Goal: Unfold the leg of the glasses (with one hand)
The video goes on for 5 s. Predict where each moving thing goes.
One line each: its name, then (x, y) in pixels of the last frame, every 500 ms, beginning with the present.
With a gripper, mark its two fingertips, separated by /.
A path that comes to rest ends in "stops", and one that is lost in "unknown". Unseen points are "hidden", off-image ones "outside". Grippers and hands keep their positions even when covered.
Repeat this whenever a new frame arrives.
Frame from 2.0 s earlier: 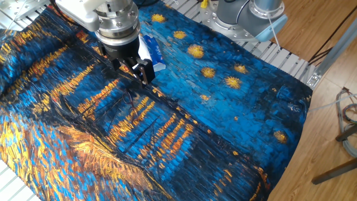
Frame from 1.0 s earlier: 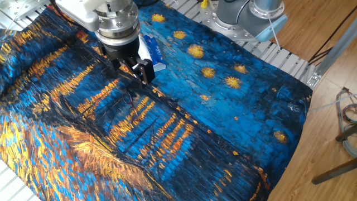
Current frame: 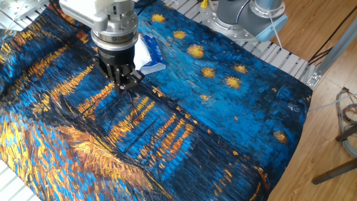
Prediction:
gripper: (120, 90)/(120, 89) (123, 89)/(123, 89) (127, 88)/(127, 88) (130, 88)/(129, 88) (129, 87)/(128, 87) (126, 88)/(126, 88) (126, 85)/(125, 84) (129, 84)/(127, 83) (135, 78)/(128, 76) (138, 77)/(132, 75) (136, 73)/(136, 73)

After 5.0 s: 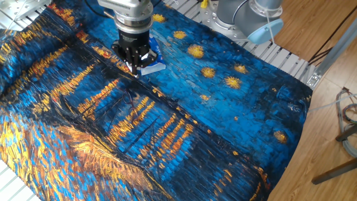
gripper: (136, 73)/(136, 73) (141, 66)/(140, 66) (146, 69)/(135, 67) (146, 78)/(135, 76) (143, 85)/(132, 83) (140, 90)/(130, 89) (139, 93)/(129, 92) (138, 94)/(128, 94) (138, 96)/(128, 96) stops

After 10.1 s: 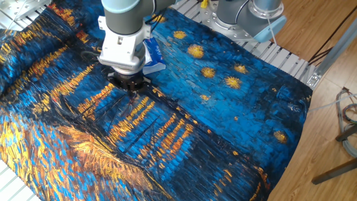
thin dark red glasses: (129, 104) (130, 103) (130, 103) (131, 102) (131, 102) (131, 102) (131, 100) (131, 98) stops
gripper: (132, 94)/(130, 94) (133, 93)/(132, 93) (134, 93)/(133, 92) (135, 92)/(135, 92) (134, 91)/(134, 91) (133, 89)/(133, 89) (133, 87)/(133, 87) (134, 83)/(133, 83) stops

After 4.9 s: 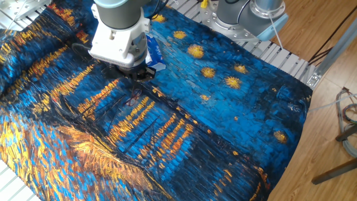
thin dark red glasses: (133, 95) (132, 98) (131, 100) (130, 102) (128, 105) (126, 107) stops
gripper: (135, 81)/(135, 81) (135, 83)/(135, 83) (134, 85)/(134, 85) (132, 88)/(132, 88) (130, 92)/(130, 92) (129, 94)/(128, 94) (128, 95)/(127, 95) (127, 95)/(127, 95) (129, 95)/(129, 94) stops

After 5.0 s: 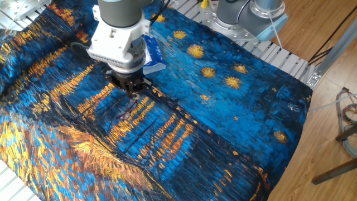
thin dark red glasses: (127, 108) (127, 109) (126, 111) (125, 114) (124, 117) stops
gripper: (131, 95)/(131, 94) (131, 96)/(130, 96) (129, 101)/(128, 101) (127, 105)/(127, 105) (127, 107)/(126, 107) (128, 110)/(126, 109) (131, 112)/(126, 111) (132, 112)/(125, 110) (131, 110)/(125, 109) (129, 107)/(129, 107) (134, 109)/(134, 109)

